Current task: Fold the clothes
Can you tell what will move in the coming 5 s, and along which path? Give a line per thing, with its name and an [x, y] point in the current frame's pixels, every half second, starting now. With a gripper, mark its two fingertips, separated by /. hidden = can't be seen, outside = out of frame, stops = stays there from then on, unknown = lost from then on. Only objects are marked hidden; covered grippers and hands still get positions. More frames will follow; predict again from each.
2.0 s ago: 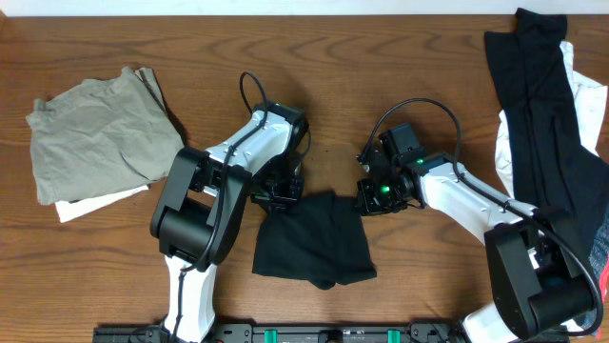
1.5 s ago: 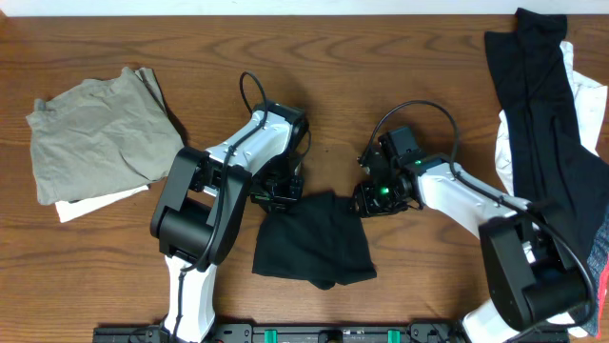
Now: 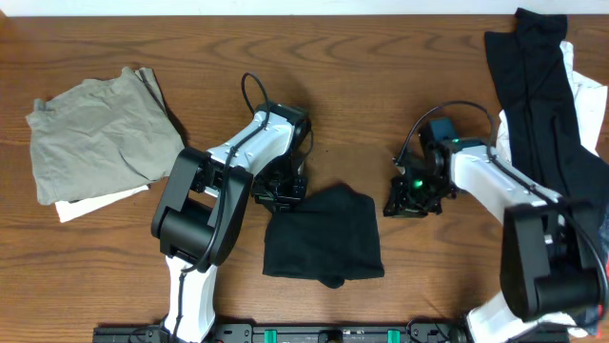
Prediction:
folded black garment: [324, 236] [316, 230] [316, 230] [314, 233] [316, 232] [317, 232] [319, 231] [317, 231] [322, 230] [331, 230] [335, 230]
robot's left gripper: [283, 216]/[285, 217] [271, 181]/[297, 188] [258, 161]/[293, 170] [248, 204]/[278, 209] [251, 246]/[277, 247] [255, 235]/[273, 234] [255, 179]/[281, 179] [272, 201]/[297, 203] [281, 231]/[302, 232] stops
robot's right gripper: [388, 212]/[393, 213] [368, 217]/[373, 216] [348, 233]/[353, 232] [345, 235]/[352, 234] [328, 199]/[334, 198] [350, 192]/[358, 190] [359, 223]/[366, 221] [347, 248]/[354, 246] [345, 207]/[355, 205] [360, 216]/[374, 214] [360, 226]/[373, 224]

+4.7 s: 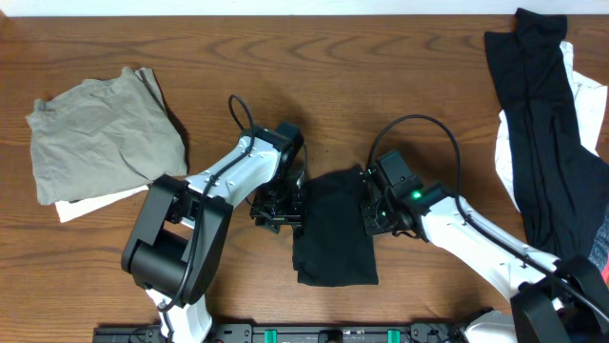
robot's right gripper: [362, 219]/[376, 216] [361, 229]/[376, 226] [361, 227]/[375, 225] [361, 226]/[370, 224] [369, 220]/[386, 218] [361, 221]/[380, 219] [363, 224]/[367, 224] [362, 223]/[364, 223] [354, 220]/[358, 220] [359, 222]/[365, 221] [353, 217]/[356, 216]

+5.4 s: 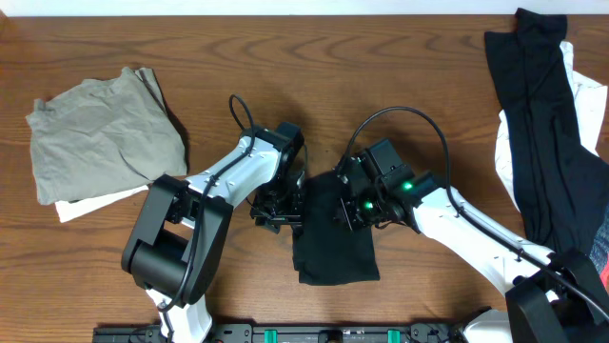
robot's right gripper: [334, 218]/[336, 218] [357, 206]/[363, 205] [369, 205]/[377, 204] [379, 209]/[384, 209] [383, 210]/[387, 210] [383, 209]/[387, 209] [382, 212]/[386, 213] [371, 212]/[373, 212] [367, 209]/[369, 209] [355, 214]/[358, 214] [345, 222]/[347, 222]

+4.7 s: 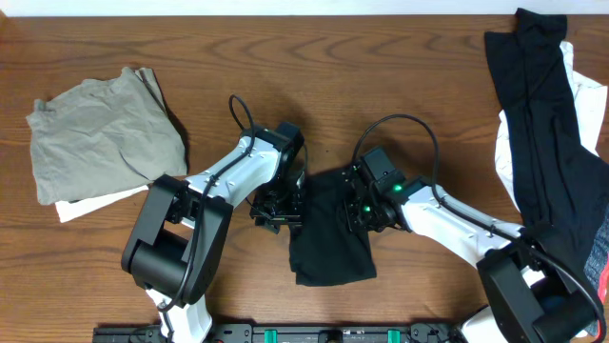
robot's right gripper: [345, 221]/[347, 221] [354, 224]/[356, 224] [369, 214]/[371, 213] [367, 210]/[369, 210] [341, 214]/[342, 214] [343, 217]/[348, 217] [354, 212]/[363, 211] [355, 210]/[366, 210] [348, 219]/[352, 218] [364, 210]/[364, 210] [374, 223]/[377, 223]

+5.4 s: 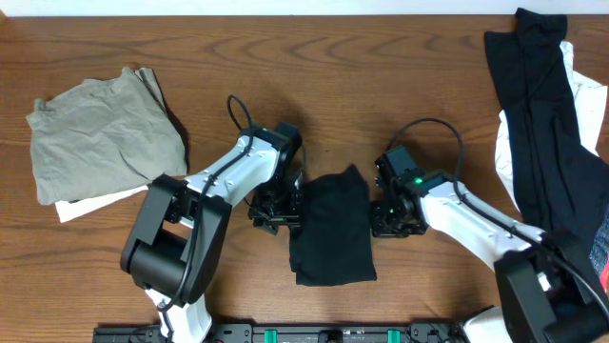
folded black garment: [332, 229] [330, 228] [330, 228] [331, 229] [331, 229] [335, 229] [331, 231] [263, 190] [179, 138] [150, 134] [161, 137]
robot's left gripper: [279, 232]/[301, 233] [269, 208]/[292, 206] [270, 223]/[292, 220] [302, 232]/[320, 230] [289, 241]/[309, 239] [300, 247]/[318, 243] [310, 248]/[311, 248] [235, 187]/[237, 187] [166, 140]/[168, 140] [123, 138]/[125, 138] [141, 143]/[143, 142]
robot's right gripper: [381, 229]/[383, 229] [379, 199]/[382, 198] [361, 216]/[362, 216] [361, 216]/[362, 216] [360, 217]/[362, 216] [361, 217]/[362, 216] [364, 220]/[364, 220] [386, 198]/[387, 198] [392, 205]/[394, 205] stops

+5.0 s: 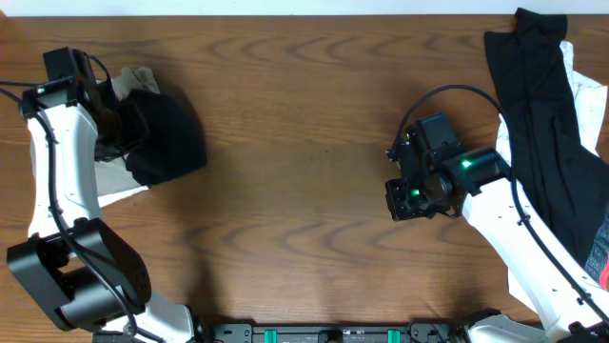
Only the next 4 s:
folded black garment: [161, 137] [170, 154] [172, 156] [172, 154] [172, 152] [173, 145] [166, 140] [156, 138] [144, 127]
folded khaki garment: [103, 137] [104, 139] [105, 139] [105, 139] [104, 139] [101, 135] [98, 133] [95, 133] [91, 130]
robot's left gripper: [141, 143]/[143, 142] [152, 174]/[153, 173] [141, 174]/[159, 162] [133, 169]/[155, 153] [134, 174]/[158, 155] [135, 162]/[156, 145] [143, 146]/[144, 145] [126, 137]/[128, 136] [112, 120]/[114, 119]

